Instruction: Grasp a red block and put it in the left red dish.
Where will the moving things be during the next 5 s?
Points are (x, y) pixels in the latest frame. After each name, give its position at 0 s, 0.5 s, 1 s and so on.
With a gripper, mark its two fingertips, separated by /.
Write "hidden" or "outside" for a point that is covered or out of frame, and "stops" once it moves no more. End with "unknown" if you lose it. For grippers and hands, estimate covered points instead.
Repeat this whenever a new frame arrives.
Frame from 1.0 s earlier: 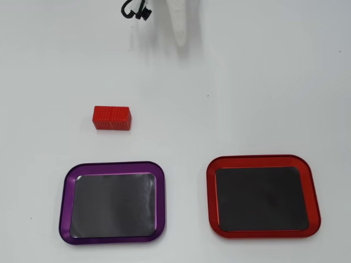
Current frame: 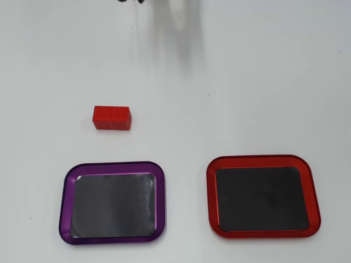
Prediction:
red block: (112, 118) (112, 118) (112, 118) (112, 118) (112, 118) (112, 117) (112, 115) (152, 99) (201, 80) (250, 61) (259, 105)
white robot gripper: (180, 30)/(179, 25) (148, 75)/(153, 56) (116, 120)/(128, 87) (92, 137)/(107, 98) (93, 136)/(106, 100) (109, 138)/(116, 103) (115, 129)/(119, 103) (158, 109)/(155, 90) (211, 87)/(200, 73) (264, 64)/(245, 56) (274, 110)/(256, 98)

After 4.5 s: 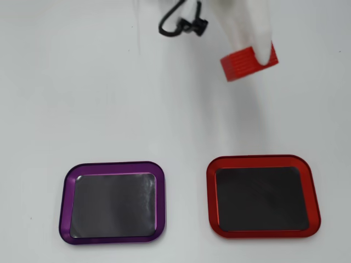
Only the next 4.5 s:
red block: (250, 61) (259, 105) (269, 149) (280, 186) (292, 214) stops
white robot gripper: (264, 64)/(245, 56) (274, 110)/(256, 98) (285, 156)/(267, 141) (291, 178)/(275, 159) (291, 165)/(276, 139) (274, 19)/(248, 13) outside (182, 27)/(181, 22) (182, 51)/(181, 45) (179, 44)/(179, 41)

